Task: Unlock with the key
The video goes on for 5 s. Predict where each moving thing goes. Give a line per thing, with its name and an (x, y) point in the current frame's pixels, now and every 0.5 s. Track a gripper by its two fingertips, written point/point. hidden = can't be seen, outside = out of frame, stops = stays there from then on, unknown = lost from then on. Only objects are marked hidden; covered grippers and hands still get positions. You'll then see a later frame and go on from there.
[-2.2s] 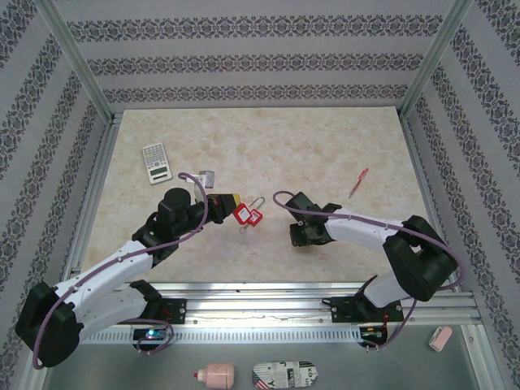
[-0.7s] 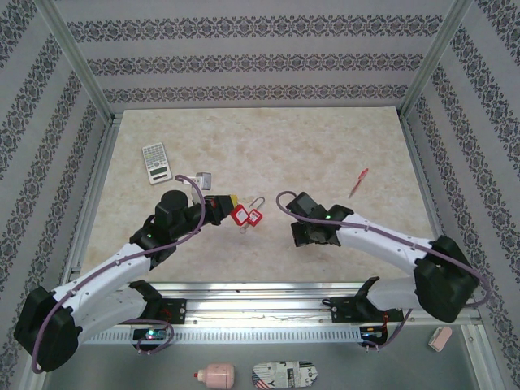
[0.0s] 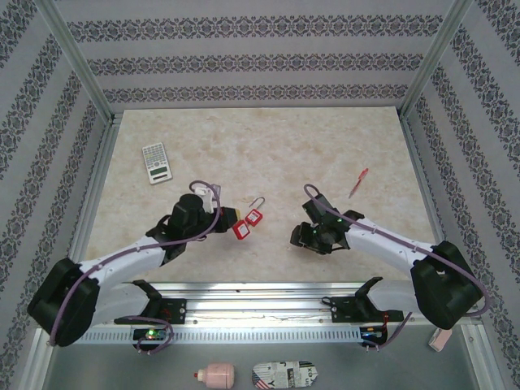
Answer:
red padlock: (238, 226) (230, 241) stops
small metal key with ring: hidden hidden (295, 240) (295, 247) (295, 247) (297, 248) (302, 242) (304, 223) (299, 209) stops
robot's left gripper: (238, 213)/(238, 213) (228, 230)/(231, 229) (215, 223)/(232, 219) (233, 219)/(248, 216) (246, 221)/(261, 220) (243, 221)/(259, 222) (245, 225)/(261, 226) (268, 228)/(280, 230) (282, 223)/(291, 231) (288, 215)/(297, 231) (291, 215)/(299, 233)
robot's right gripper: (295, 242)/(308, 246) (294, 243)/(305, 249) (300, 246)/(305, 248) (305, 232)/(305, 232) (302, 238)/(311, 241) (297, 238)/(307, 240) (303, 237)/(303, 237) (306, 211)/(306, 211) (301, 202)/(302, 202) (298, 203)/(299, 203) (297, 203)/(298, 204)

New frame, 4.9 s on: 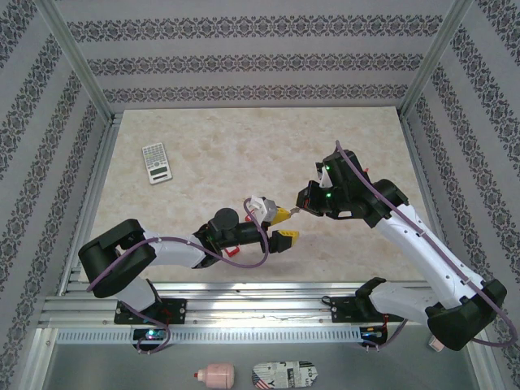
small metal key with ring: (297, 210) (296, 212) (292, 213) (287, 214) (277, 228) (271, 236) (271, 236) (271, 236) (273, 234) (277, 232) (279, 233)
robot's left gripper: (290, 216)/(298, 234) (295, 216)/(298, 224) (294, 218)/(294, 218) (286, 219)/(286, 219) (274, 234)/(274, 235) (267, 240)/(267, 241) (268, 237)/(268, 238) (270, 237)/(270, 237) (271, 239)/(271, 239) (257, 213)/(267, 230) (204, 232)/(228, 226)
robot's right gripper: (297, 203)/(298, 203) (297, 203)/(297, 204) (297, 206)/(297, 206) (291, 205)/(304, 203) (281, 218)/(289, 212) (272, 231)/(277, 224) (273, 237)/(277, 230) (272, 238)/(275, 233) (274, 237)/(275, 235) (277, 232)/(277, 231) (283, 235)/(283, 235)

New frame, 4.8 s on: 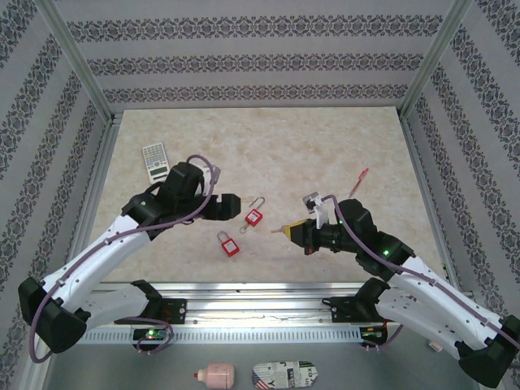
red padlock: (228, 244) (228, 244) (228, 244) (228, 244) (236, 241) (242, 237) (246, 234) (246, 234) (245, 234) (243, 236) (240, 228)
small metal key with ring: (280, 230) (277, 237) (275, 244) (272, 245) (271, 245) (267, 222) (273, 214) (284, 225) (282, 229) (282, 232) (278, 231)
robot's left gripper: (216, 204)/(239, 206) (202, 247)/(225, 239) (215, 252)/(236, 242) (223, 251)/(240, 242) (234, 245)/(238, 243) (248, 199)/(248, 198) (241, 229)/(254, 217) (241, 243)/(259, 232) (239, 243)/(256, 233) (241, 242)/(250, 237) (241, 236)/(250, 230)
robot's right gripper: (285, 230)/(286, 230) (280, 239)/(281, 239) (279, 244)/(279, 243) (277, 244)/(277, 244) (275, 244)/(276, 244) (265, 218)/(266, 217) (280, 213)/(281, 212) (289, 227)/(290, 226) (289, 231)/(289, 231) (290, 232)/(290, 232) (285, 234)/(285, 234)

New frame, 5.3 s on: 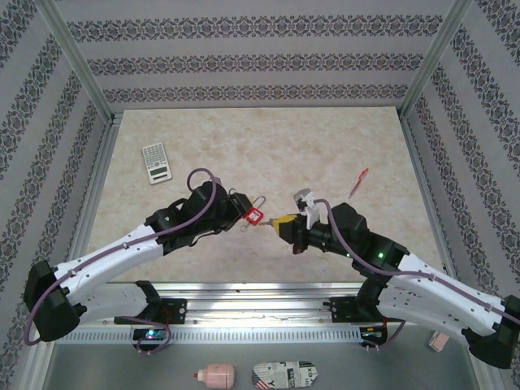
red padlock: (240, 203) (243, 183) (240, 174) (239, 174) (239, 176) (241, 177) (244, 177) stops
small metal key with ring: (269, 223) (268, 192) (263, 182) stops
robot's left gripper: (242, 211)/(249, 204) (248, 185)/(249, 177) (243, 177)/(242, 168) (245, 180)/(243, 171) (244, 180)/(242, 171) (246, 181)/(245, 172) (249, 182)/(247, 172) (252, 182)/(251, 173) stops
robot's right gripper: (274, 224)/(275, 223) (271, 193)/(272, 193) (267, 185)/(267, 185) (265, 183)/(266, 183) (264, 188)/(264, 187) (265, 186)/(265, 186) (265, 187)/(266, 187) (266, 190)/(266, 190) (269, 189)/(269, 189) (267, 186)/(267, 186) (265, 187)/(265, 186)

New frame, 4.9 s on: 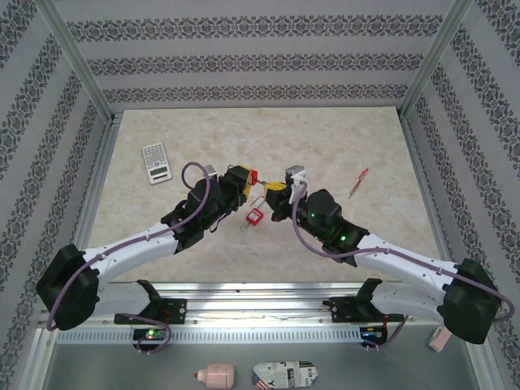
red padlock: (245, 175) (245, 171) (257, 163) (253, 183) (236, 143) (243, 161) (249, 175) (249, 175) (251, 178) (254, 179) (256, 178)
small metal key with ring: (263, 183) (265, 179) (270, 180) (276, 185) (269, 202) (262, 202) (255, 202) (252, 203) (253, 204) (257, 205) hidden
robot's left gripper: (251, 180)/(251, 171) (252, 175)/(251, 167) (262, 168)/(261, 159) (258, 187)/(258, 178) (235, 151)/(245, 147) (244, 183)/(255, 185) (242, 182)/(253, 183) (246, 180)/(257, 181) (247, 182)/(259, 184) (249, 183)/(260, 186) (252, 182)/(263, 184)
robot's right gripper: (264, 188)/(265, 188) (266, 184)/(267, 184) (267, 185)/(267, 185) (273, 192)/(273, 192) (267, 209)/(268, 209) (257, 212)/(257, 212) (253, 209)/(253, 209) (249, 209)/(249, 209) (250, 208)/(250, 208) (252, 208)/(252, 207) (255, 206)/(255, 205)

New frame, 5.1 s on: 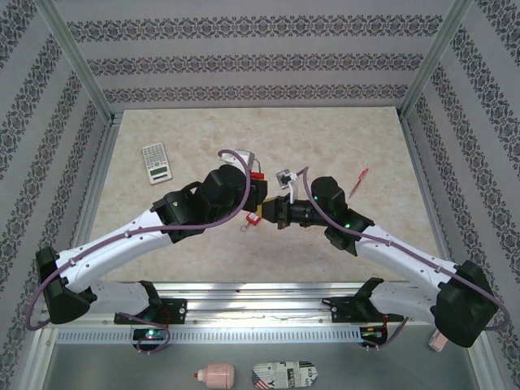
red padlock: (256, 178) (257, 180) (253, 180) (254, 181) (258, 180) (260, 180) (262, 178) (265, 177) (269, 177) (269, 183) (265, 200)
small metal key with ring: hidden hidden hidden hidden hidden hidden hidden (268, 206) (271, 206) (279, 205) (280, 193)
robot's left gripper: (252, 182)/(263, 185) (252, 185)/(263, 187) (250, 186)/(262, 188) (252, 187)/(263, 188) (255, 187)/(266, 188) (258, 188)/(269, 189) (259, 186)/(270, 187) (263, 186)/(274, 188) (267, 186)/(278, 188) (265, 188)/(276, 190) (262, 199)/(272, 201)
robot's right gripper: (255, 206)/(256, 206) (257, 208)/(258, 208) (256, 208)/(256, 208) (257, 208)/(258, 208) (260, 209)/(260, 209) (263, 209)/(263, 209) (264, 207)/(264, 206) (267, 207)/(267, 207) (271, 204)/(271, 204) (276, 201)/(277, 201) (278, 188)/(278, 187)

